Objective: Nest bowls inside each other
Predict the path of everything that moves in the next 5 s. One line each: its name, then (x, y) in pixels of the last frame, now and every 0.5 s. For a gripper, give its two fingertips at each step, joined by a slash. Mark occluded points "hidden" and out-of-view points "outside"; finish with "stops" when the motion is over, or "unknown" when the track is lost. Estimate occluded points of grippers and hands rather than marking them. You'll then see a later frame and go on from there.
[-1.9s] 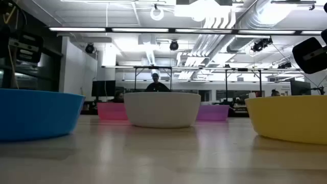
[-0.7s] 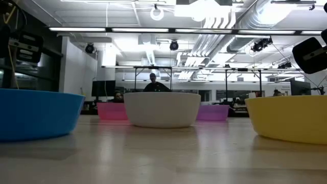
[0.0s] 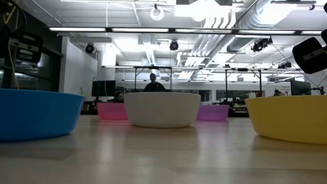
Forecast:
robot's left gripper: outside outside outside outside outside (0, 41)/outside (56, 48)/(56, 48) (66, 39)/(66, 39) (67, 21)/(67, 21) stops
robot's right gripper: outside outside outside outside/(281, 5) (263, 19)/(260, 25) (255, 30)/(253, 35) (255, 47)/(254, 50) (249, 40)/(248, 42) (231, 47)/(231, 48) (223, 66)/(223, 67) (218, 77)/(218, 76)

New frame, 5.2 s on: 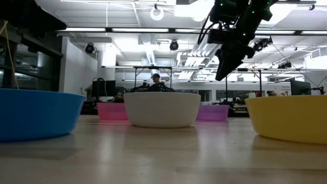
translucent purple bowl: (212, 112) (212, 112) (212, 112) (212, 112) (212, 112) (212, 112) (212, 112) (212, 112) (213, 112) (211, 109) (200, 91)
robot's right gripper: (218, 81)/(217, 80) (225, 98)/(223, 98) (222, 99)/(219, 98) (220, 105)/(218, 104) (218, 109)/(215, 108) (219, 112)/(217, 112) (220, 115)/(218, 114) (220, 115)/(218, 114) (219, 114)/(219, 114) (221, 112)/(221, 112) (207, 91)/(207, 91)

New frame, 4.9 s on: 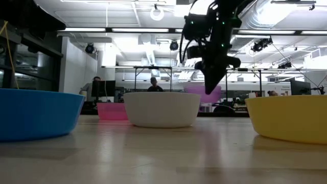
translucent purple bowl: (202, 94) (193, 77) (183, 68) (168, 76) (162, 88) (162, 97) (161, 100) hidden hidden hidden hidden
robot's right gripper: (208, 94)/(208, 94) (199, 76)/(199, 76) (189, 65)/(189, 65) (176, 71)/(176, 71) (167, 84)/(167, 84) (169, 93)/(169, 93) (168, 98)/(168, 98) (172, 105)/(172, 105) (169, 104)/(169, 104) (169, 104)/(168, 105) (169, 98)/(168, 99)

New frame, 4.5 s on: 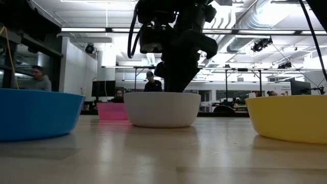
robot's right gripper: (169, 104)/(168, 105) (169, 98)/(168, 99) (173, 91)/(171, 92) (193, 90)/(192, 90) (196, 61)/(195, 63) (227, 79)/(226, 79) (241, 62)/(239, 64) (264, 71)/(266, 72) (279, 67)/(280, 70) (294, 71)/(292, 73) (293, 86)/(291, 85)

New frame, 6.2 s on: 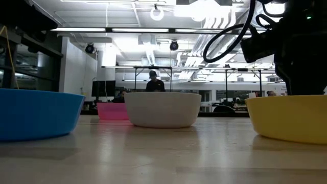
yellow bowl: (301, 119) (301, 119) (298, 119) (294, 119) (284, 111) (265, 77) (234, 64) (207, 62) (184, 63) (172, 68) (165, 72)
robot's right gripper: (298, 116)/(295, 113) (289, 115)/(289, 114) (287, 114)/(287, 114) (284, 114)/(284, 114) (269, 105)/(269, 105) (257, 84)/(257, 84) (234, 81)/(234, 81) (205, 67)/(205, 67) (189, 71)/(189, 71) (177, 75)/(177, 75) (172, 80)/(172, 80)

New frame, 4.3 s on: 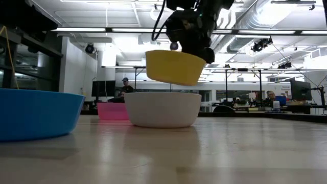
yellow bowl: (175, 67) (167, 70) (163, 75) (165, 87) (165, 94) (164, 102) (162, 105) hidden hidden hidden hidden
robot's right gripper: (182, 74)/(182, 74) (175, 77)/(175, 77) (171, 81)/(171, 81) (173, 93)/(173, 93) (174, 94)/(174, 94) (171, 99)/(171, 99) (171, 100)/(172, 100) (170, 99)/(172, 101) (167, 97)/(170, 100) (162, 92)/(166, 96) (164, 81)/(168, 86)

